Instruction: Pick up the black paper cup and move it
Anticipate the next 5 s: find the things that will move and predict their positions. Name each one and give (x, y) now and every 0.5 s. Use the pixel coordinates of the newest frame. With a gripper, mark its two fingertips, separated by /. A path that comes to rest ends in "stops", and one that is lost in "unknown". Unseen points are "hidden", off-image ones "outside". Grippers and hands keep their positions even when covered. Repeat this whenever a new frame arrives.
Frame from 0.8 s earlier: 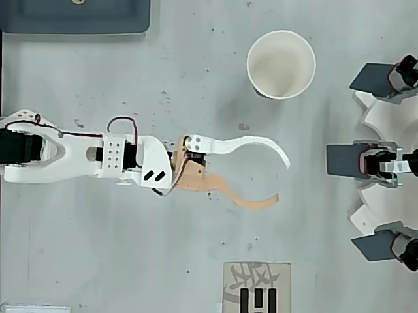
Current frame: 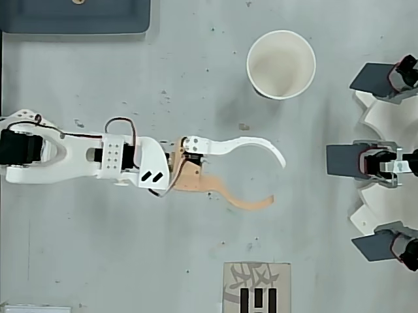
gripper: (257, 174)/(257, 167) (231, 172)/(232, 161) (205, 169)/(207, 147) (191, 167)/(194, 131) (190, 140)/(187, 94) (209, 128)/(203, 81) (237, 110)/(229, 64) (257, 98)/(246, 52) (270, 93)/(260, 48) (281, 79)/(269, 36) (285, 77)/(277, 45)

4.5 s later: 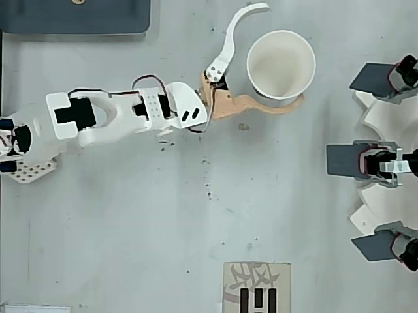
paper cup with white interior: (280, 66) (281, 69) (281, 72) (280, 75) (272, 76) (248, 92) (227, 109) (212, 128) (198, 149) (215, 154) (245, 157)
gripper: (281, 79)/(269, 36) (285, 77)/(277, 45) (286, 77)/(282, 63) (285, 77)/(283, 70) (277, 78)/(275, 71) (253, 99)/(251, 91) (233, 111)/(232, 103) (216, 126)/(215, 118) (205, 151)/(205, 143) (216, 157)/(216, 149) (250, 160)/(251, 151)

